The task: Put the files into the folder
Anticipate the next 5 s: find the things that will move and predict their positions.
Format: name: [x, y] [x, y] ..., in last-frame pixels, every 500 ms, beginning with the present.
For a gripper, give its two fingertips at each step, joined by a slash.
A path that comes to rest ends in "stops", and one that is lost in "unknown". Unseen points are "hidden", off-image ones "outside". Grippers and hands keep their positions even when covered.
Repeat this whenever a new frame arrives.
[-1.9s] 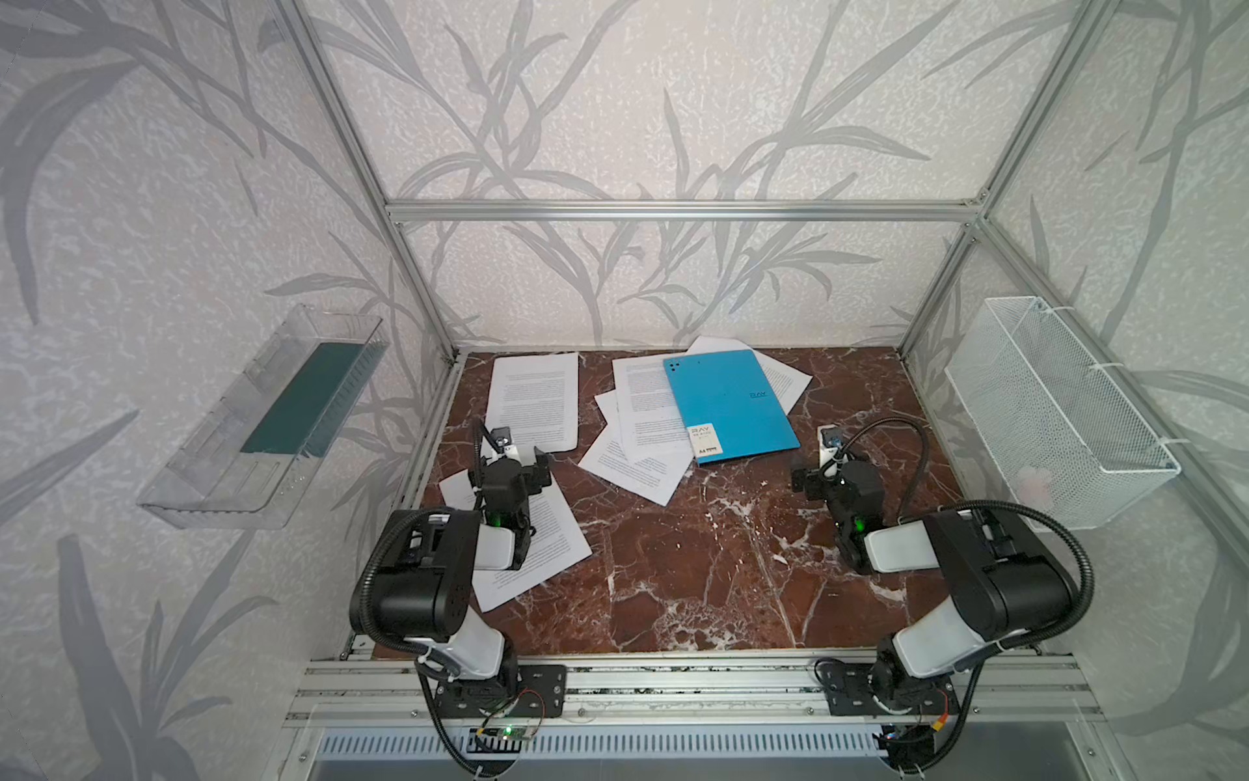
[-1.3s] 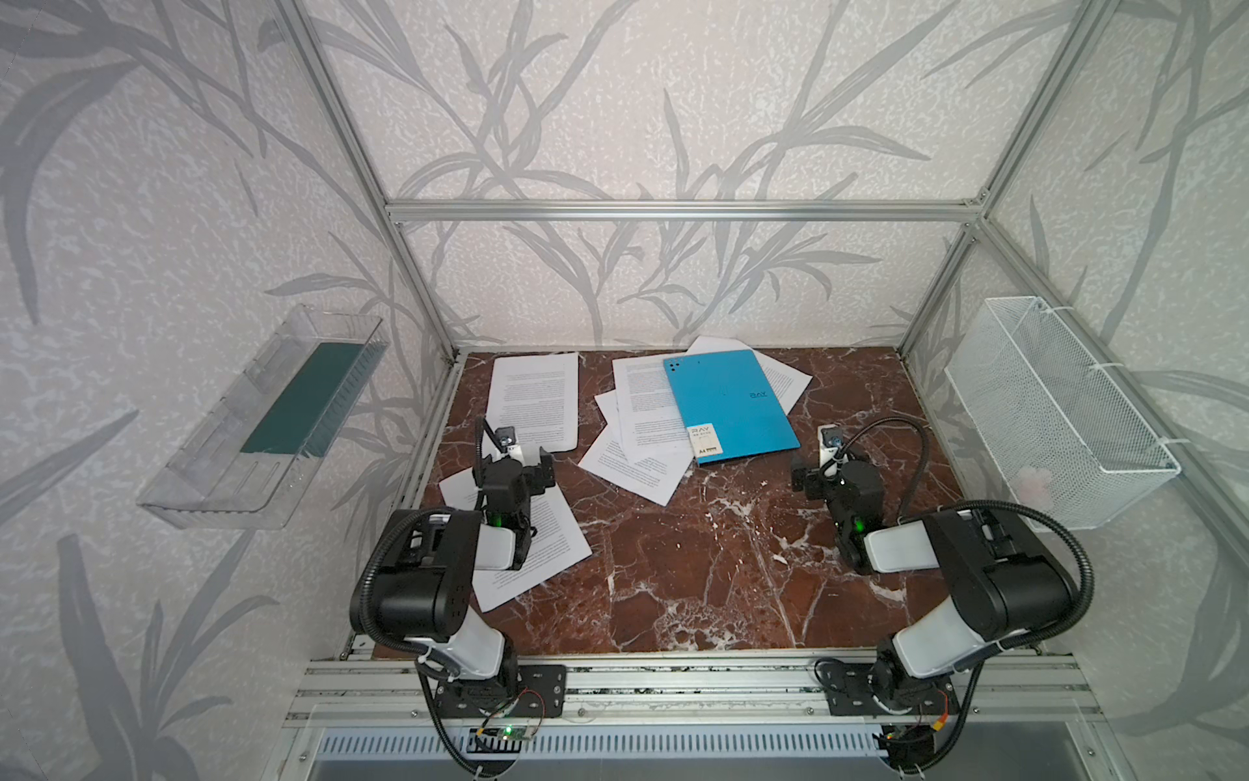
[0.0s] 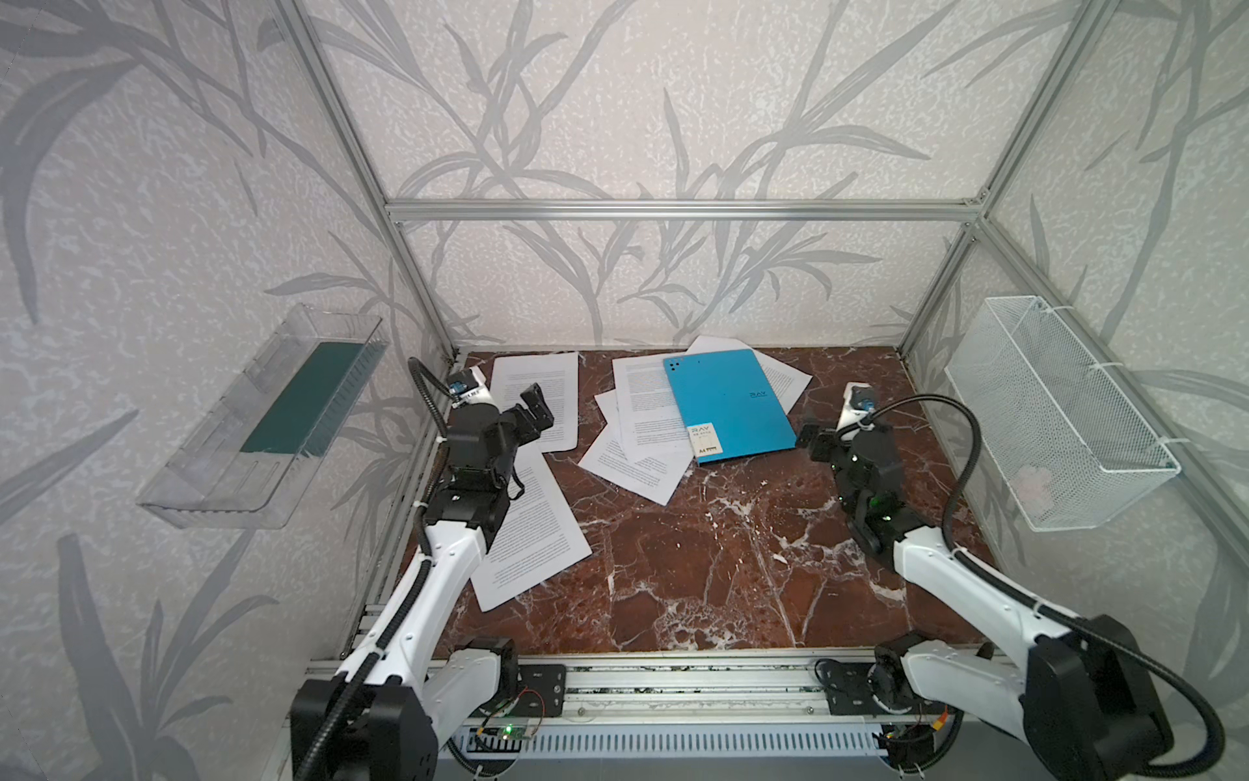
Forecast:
blue folder with black interior: [730, 404] [730, 404] [730, 404] [730, 404] [730, 404] [730, 404] [731, 403] [746, 411] [766, 416] [770, 417] [762, 444]
printed white paper sheet: [658, 406] [658, 406] [658, 406] [658, 406] [658, 406] [658, 406] [658, 406] [669, 413] [684, 428] stops
printed white paper sheet: [650, 439] [650, 439] [650, 439] [650, 439] [650, 439] [650, 439] [650, 439] [656, 446] [666, 458] stops
printed white paper sheet: [662, 412] [662, 412] [662, 412] [662, 412] [662, 412] [662, 412] [662, 412] [670, 419] [683, 436] stops
printed white paper sheet: [744, 385] [744, 385] [744, 385] [744, 385] [744, 385] [744, 385] [744, 385] [755, 396] [773, 412] [785, 425] [779, 426]
robot's left gripper: [490, 409]/[537, 388] [557, 465]/[581, 443] [548, 489]/[584, 487] [536, 487]/[575, 485] stops
robot's right gripper: [808, 407]/[862, 411] [791, 445]/[822, 463] [740, 466]/[761, 490] [730, 450]/[739, 472] [730, 445]/[737, 466] [734, 441]/[738, 458] [738, 431]/[739, 445] [756, 457]/[756, 458] [772, 461]/[773, 462] [772, 441]/[775, 441] [743, 486]/[745, 485]

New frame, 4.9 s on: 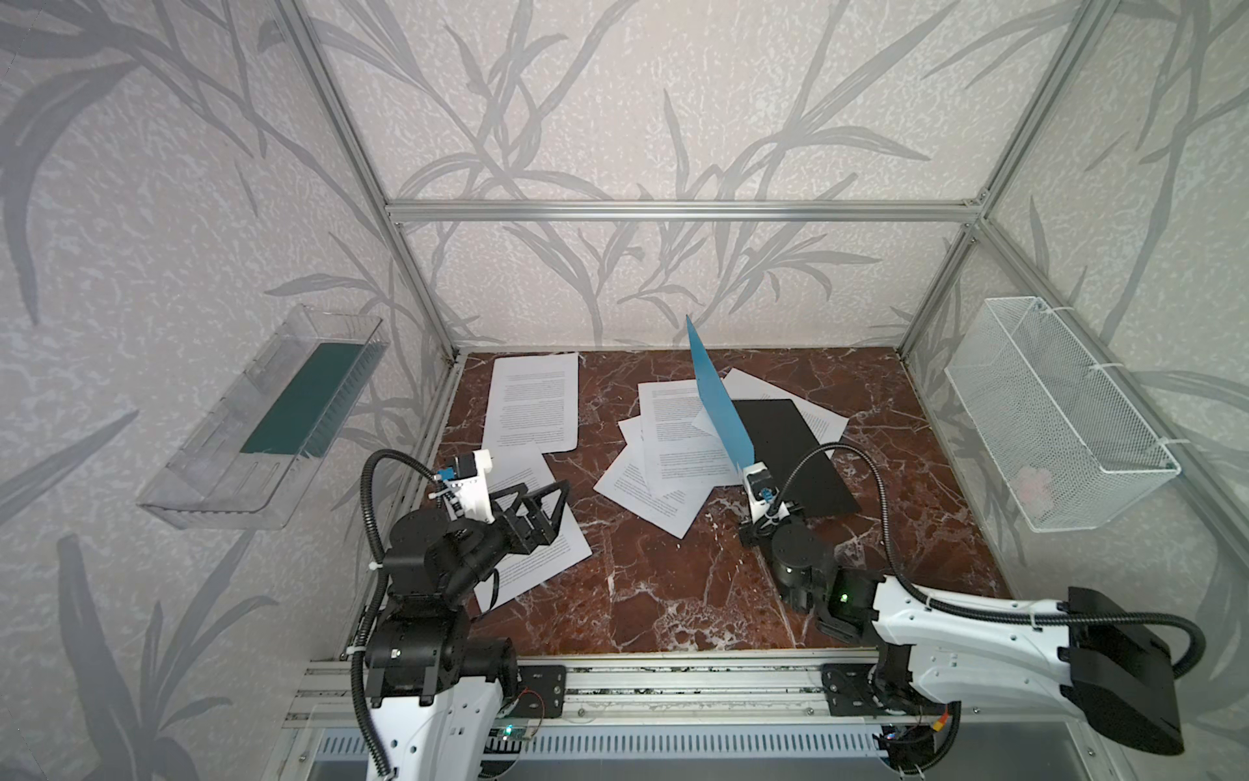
blue folder with black interior: [761, 437] [764, 464] [763, 490] [754, 497] [744, 500] [736, 506] stops
printed white paper sheet: [689, 433] [689, 433] [694, 428] [704, 417] stops
printed white paper sheet: [669, 463] [669, 463] [675, 456] [686, 440] stops
printed white paper sheet: [687, 441] [687, 441] [694, 437] [706, 426] stops
printed white paper sheet: [775, 424] [790, 431] [808, 436] [823, 440] stops
robot's left gripper: [527, 485]/[567, 482] [527, 485]/[567, 481] [528, 485]/[568, 481] [528, 485]/[567, 480] [527, 485]/[567, 480] [559, 486]/[595, 477] [635, 522]/[677, 523] [646, 537]/[686, 539] [662, 525]/[701, 527] stops
robot's right gripper: [749, 476]/[752, 475] [742, 509]/[745, 508] [740, 542]/[742, 540] [719, 542]/[721, 541] [672, 572]/[704, 539] [692, 511]/[731, 492] [757, 513]/[778, 515] [748, 519]/[760, 520] [744, 516]/[750, 517] stops

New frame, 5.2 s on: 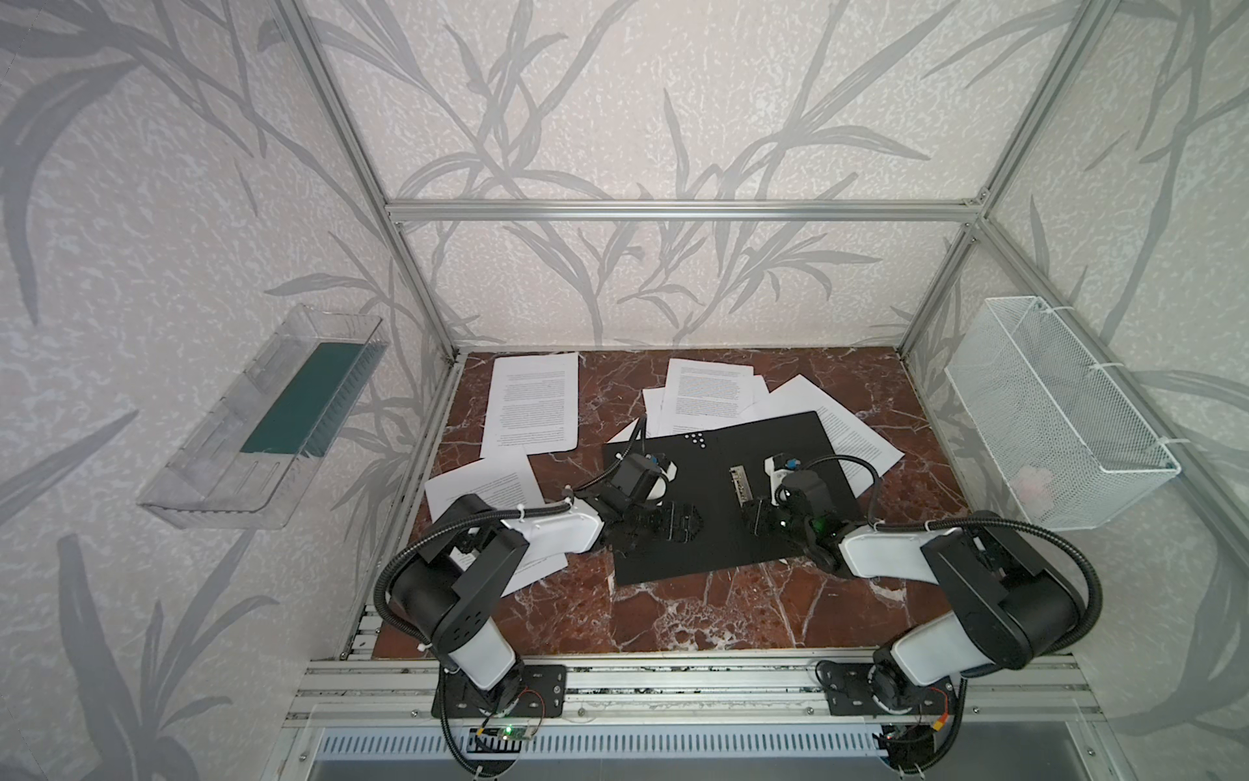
printed white paper sheet: [494, 525] [494, 525] [494, 525] [494, 525] [494, 525] [494, 525] [494, 525] [494, 525] [507, 521] [524, 515] [533, 512]
robot's left gripper: [661, 523]/[701, 525] [661, 520]/[701, 523] [663, 516]/[703, 519] [666, 517]/[705, 520] [609, 507]/[654, 510] [518, 545]/[565, 521] [499, 555]/[542, 522] [496, 552]/[530, 512] [519, 539]/[549, 502] [567, 512]/[600, 483] [509, 508]/[541, 471]
robot's right gripper: [746, 506]/[747, 507] [746, 499]/[748, 499] [744, 494]/[757, 495] [747, 511]/[772, 511] [709, 508]/[750, 500] [661, 487]/[701, 476] [645, 530]/[679, 515] [644, 527]/[676, 509] [650, 519]/[682, 504] stops

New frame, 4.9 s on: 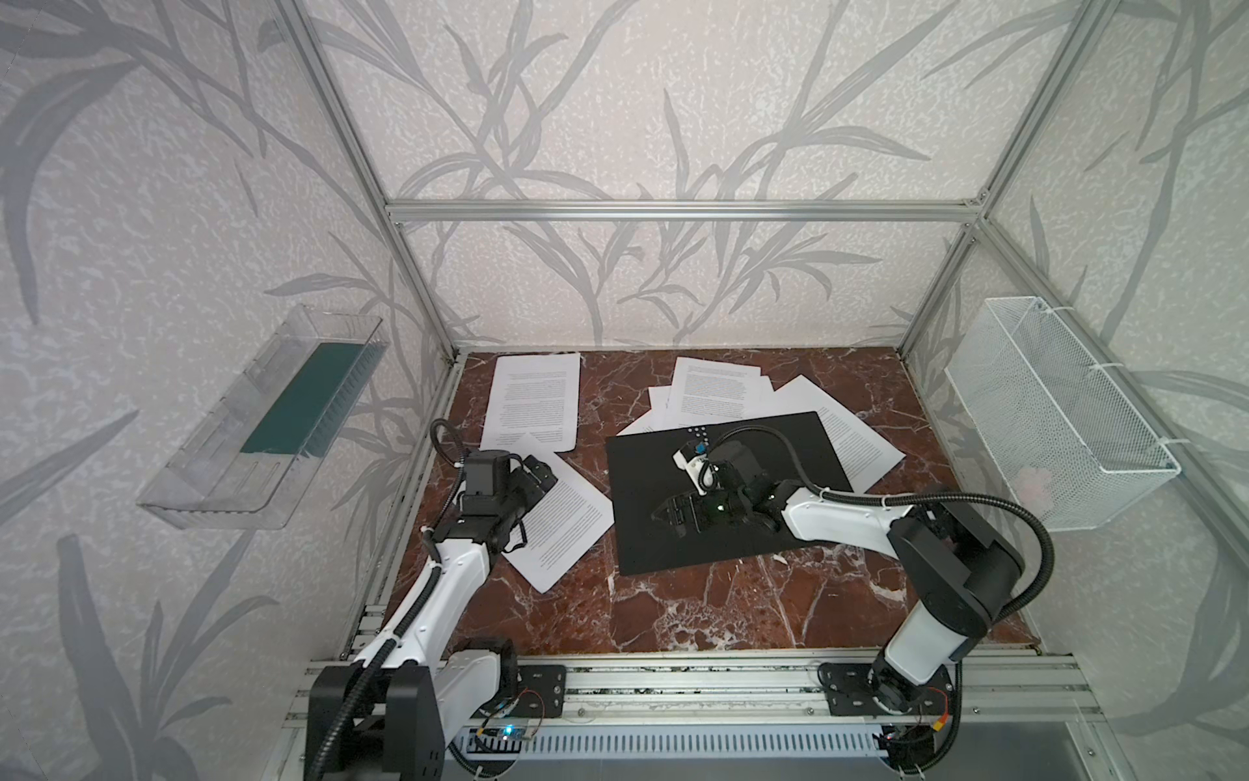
printed white paper sheet: [533, 512] [533, 512] [540, 512] [565, 512] [570, 512] [570, 512] [570, 512] [570, 512] [573, 513] [592, 520] [601, 523]
robot's left gripper: [516, 502]/[549, 467] [507, 528]/[540, 491] [516, 535]/[549, 499] [559, 541]/[594, 509] [575, 516]/[616, 490] [514, 507]/[554, 478] [495, 501]/[532, 473] [478, 502]/[510, 467] [499, 497]/[525, 463] [534, 522]/[561, 488] [548, 518]/[571, 483]
robot's right gripper: [654, 517]/[686, 504] [653, 517]/[685, 504] [654, 518]/[686, 506] [655, 518]/[688, 506] [657, 520]/[690, 507] [635, 538]/[667, 518] [628, 549]/[659, 526] stops

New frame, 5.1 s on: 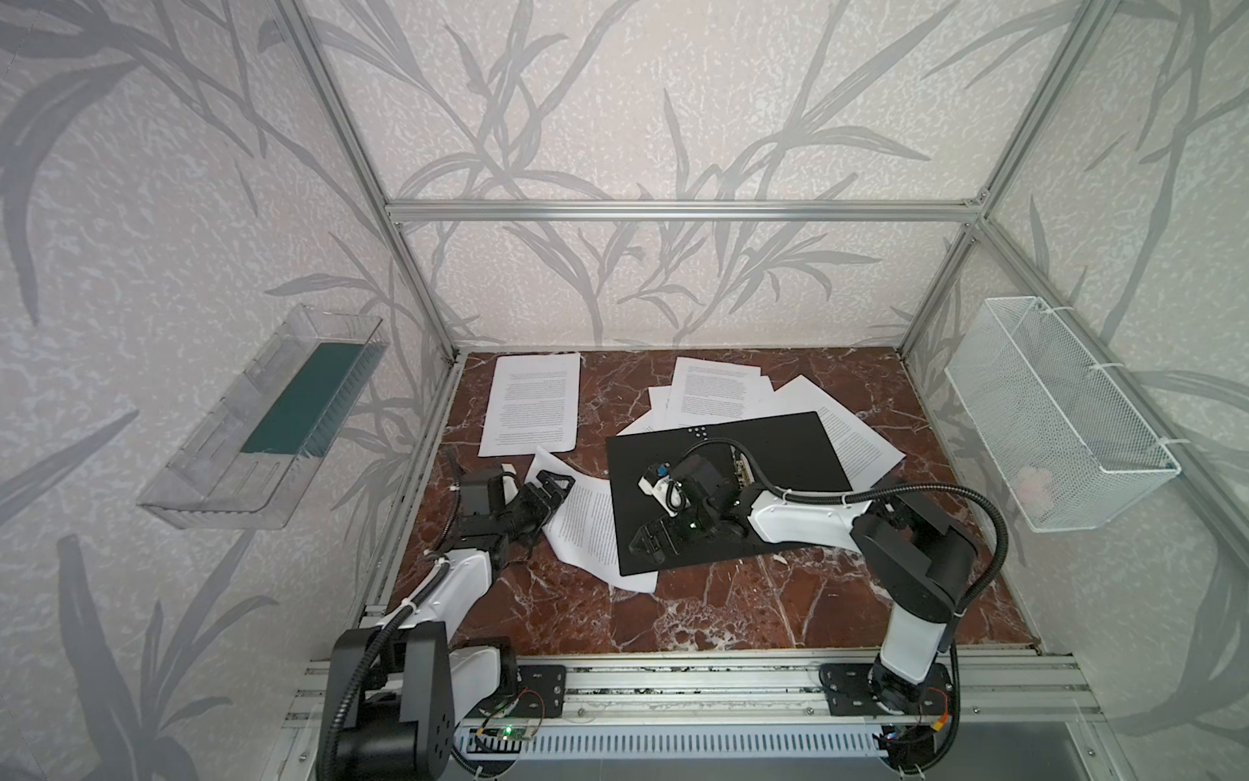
printed white paper sheet: [601, 523] [601, 521] [601, 523] [601, 523] [599, 523] [599, 523] [591, 515] [594, 498] [661, 460] [728, 434] [729, 459]
robot's left gripper: [551, 514]/[573, 480] [552, 486]/[572, 457] [544, 497]/[566, 471] [544, 513]/[563, 491] [540, 513]/[553, 500] [537, 514]/[542, 509] [536, 505]/[538, 504] [537, 456]/[538, 455] [663, 401]/[665, 400] [743, 363]/[745, 362] [678, 459]/[680, 458]
robot's right gripper: [632, 548]/[663, 527] [632, 549]/[663, 527] [632, 549]/[663, 528] [632, 549]/[663, 528] [633, 548]/[664, 527] [633, 548]/[664, 527] [633, 547]/[665, 526] [672, 502]/[710, 484] [751, 462]/[795, 460] [798, 460]/[842, 467] [764, 487]/[802, 491]

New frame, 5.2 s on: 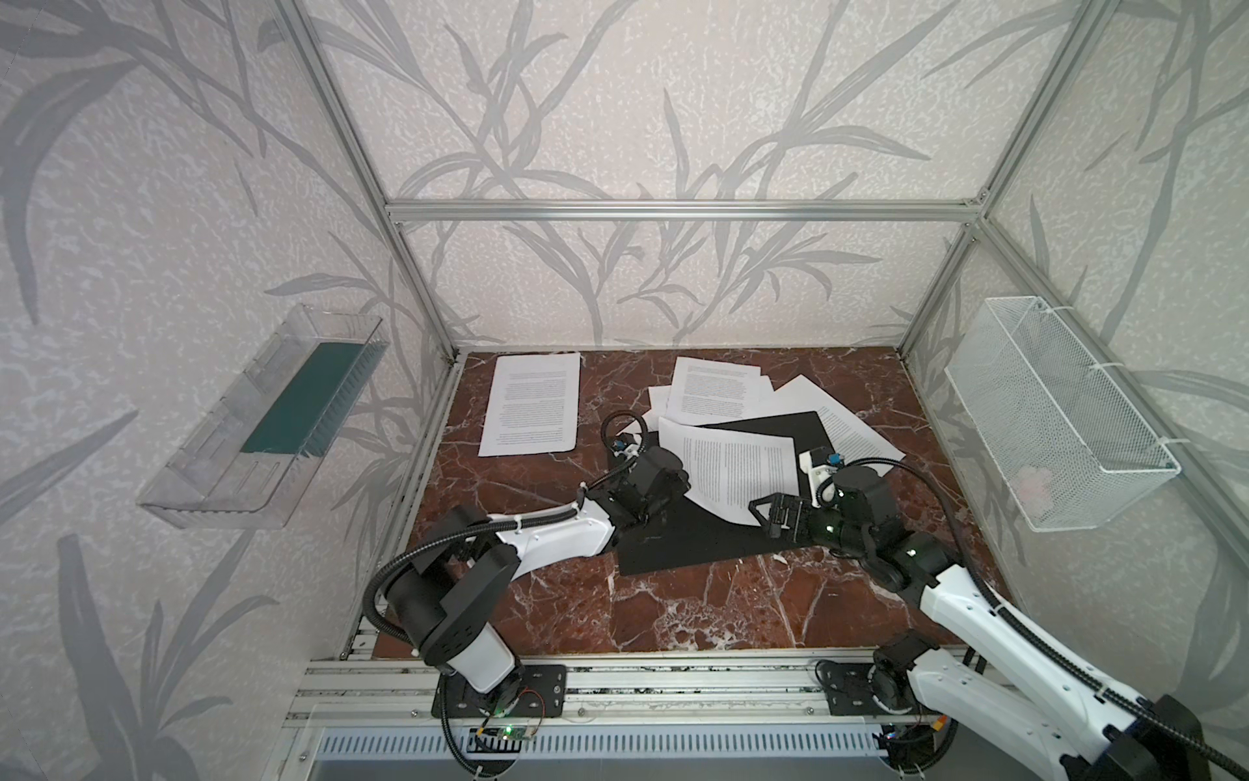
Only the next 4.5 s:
printed white paper sheet: [730, 471] [735, 468] [739, 467] [744, 469] [748, 471] [753, 473] [757, 473] [760, 458] [735, 439] [714, 462]
robot's left gripper: [676, 473]/[677, 472] [693, 475]/[694, 474] [695, 475]/[696, 474] [693, 482]/[694, 481] [697, 487]/[697, 485] [699, 491]/[700, 490] [700, 492]/[701, 491] [689, 485]/[711, 467] [615, 469]/[659, 463] [558, 478]/[613, 485]
robot's right gripper: [750, 506]/[787, 511] [727, 512]/[760, 527] [731, 504]/[756, 527] [735, 492]/[750, 515] [738, 489]/[744, 501] [739, 490]/[744, 500] [743, 493]/[746, 498] [745, 491]/[746, 492] [735, 454]/[736, 454] [749, 492]/[751, 491]

